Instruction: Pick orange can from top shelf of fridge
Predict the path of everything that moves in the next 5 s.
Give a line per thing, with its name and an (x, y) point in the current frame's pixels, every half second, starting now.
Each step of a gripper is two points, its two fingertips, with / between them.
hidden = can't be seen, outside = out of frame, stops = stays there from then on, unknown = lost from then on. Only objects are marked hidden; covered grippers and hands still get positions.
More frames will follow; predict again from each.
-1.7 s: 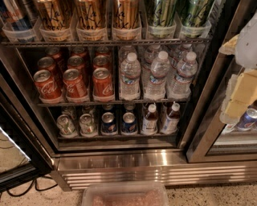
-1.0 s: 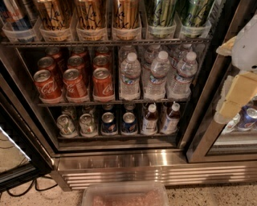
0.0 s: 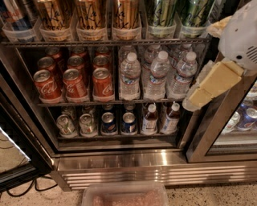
robot gripper: (188, 107)/(208, 29) (184, 106)/(210, 29) (168, 101)/(211, 27) (149, 90)/(214, 23) (145, 83)/(215, 20) (144, 77)/(205, 24) (143, 60)/(176, 34) (143, 46)/(157, 39) (139, 40)/(152, 34) (133, 38)/(146, 32) (134, 40)/(147, 34)

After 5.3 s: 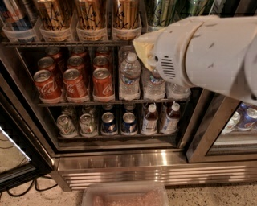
robot gripper: (134, 41)/(147, 35) (121, 58)/(157, 35) (114, 64)/(169, 30) (112, 62)/(171, 25) (112, 56)/(167, 22) (110, 49)/(161, 18) (100, 43)/(154, 13) (97, 40)/(150, 11) (95, 37)/(149, 8) (94, 37)/(146, 10) (98, 38)/(144, 15)

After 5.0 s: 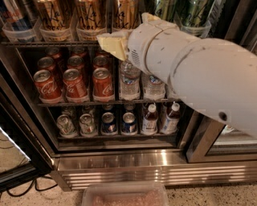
robot gripper: (98, 38)/(144, 15) (96, 38)/(145, 14) (94, 39)/(146, 13) (97, 35)/(147, 11) (100, 32)/(147, 10) (102, 31)/(146, 11) (104, 29)/(144, 12) (100, 27)/(142, 11) (97, 23)/(142, 7) (96, 18)/(143, 2) (98, 16)/(146, 0)

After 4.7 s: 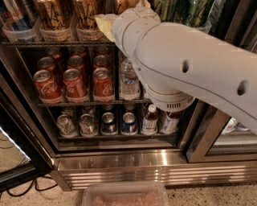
orange La Croix can: (126, 17) (127, 17) (127, 16) (127, 16) (127, 16) (127, 15) (126, 15) (125, 9) (125, 6) (126, 7) (127, 19)
robot gripper: (96, 17)/(143, 0) (99, 15)/(147, 0) (103, 14)/(148, 0) (107, 13)/(146, 1) (108, 12)/(145, 1) (109, 12)/(144, 1) (108, 12)/(143, 1) (107, 6)/(142, 0) (107, 2)/(143, 0) (108, 0)/(145, 0) (108, 9)/(146, 2)

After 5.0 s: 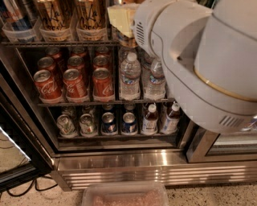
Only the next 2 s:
orange La Croix can: (127, 19) (126, 25) (122, 33) (116, 43) (111, 52)
robot gripper: (108, 9)/(146, 2) (106, 17)/(146, 10) (101, 28)/(142, 19) (95, 40)/(137, 30) (90, 52)/(132, 40)

